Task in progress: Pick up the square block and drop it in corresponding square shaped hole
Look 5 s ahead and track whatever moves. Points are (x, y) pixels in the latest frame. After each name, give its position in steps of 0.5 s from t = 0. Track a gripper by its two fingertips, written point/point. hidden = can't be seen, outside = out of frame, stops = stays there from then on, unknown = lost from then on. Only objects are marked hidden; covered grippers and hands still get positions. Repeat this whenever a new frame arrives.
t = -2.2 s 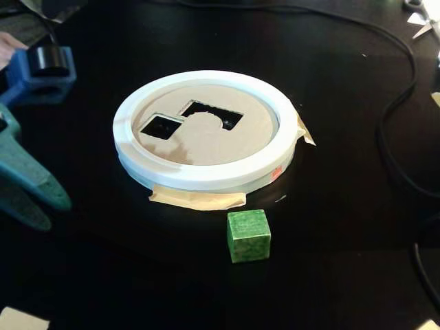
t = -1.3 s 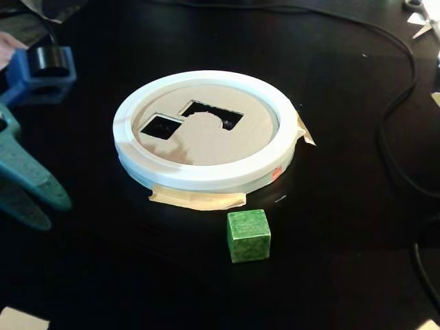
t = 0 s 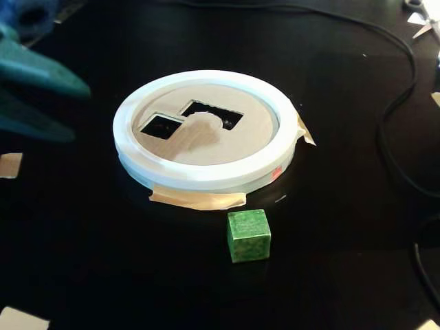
gripper: (93, 152)/(65, 191) (155, 137)/(128, 176) (231, 219)/(221, 264) (236, 222)/(240, 261) (215, 213)/(217, 253) (193, 214)/(198, 254) (190, 213)/(203, 251) (192, 223)/(208, 261) (202, 219)/(221, 256) (198, 234)/(216, 274) (203, 215)/(224, 250)

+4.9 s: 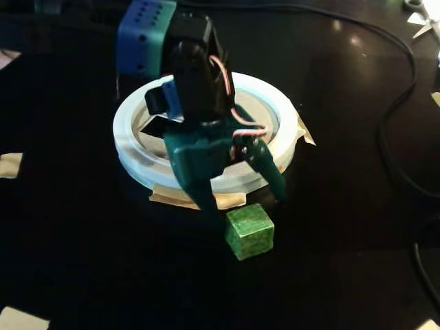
green cube block: (250, 232) (250, 232) (247, 232) (223, 187) (199, 123) (186, 77) (165, 95) (157, 110) (160, 123) stops
gripper: (202, 216)/(223, 252) (202, 217)/(223, 252) (202, 219)/(212, 237) (184, 181)/(192, 199) (164, 88)/(169, 103) (159, 58)/(154, 71) (141, 78)/(134, 89) (134, 99)/(127, 109) (133, 99)/(124, 111) (133, 99)/(120, 116) (138, 92)/(123, 110)

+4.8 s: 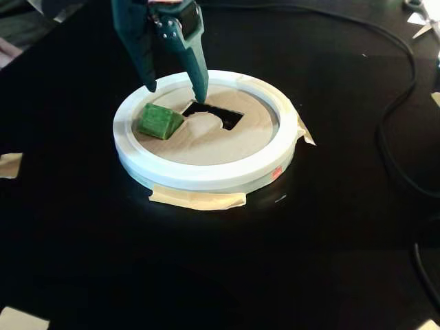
gripper: (140, 92)/(125, 110) (128, 101)/(112, 119) (103, 118)/(87, 134) (111, 130)/(95, 149) (131, 117)/(116, 138) (137, 103)/(125, 123) (143, 113)/(131, 134) (137, 124)/(124, 144) (139, 125)/(126, 146) (125, 76)/(106, 102) (44, 149)/(0, 183)

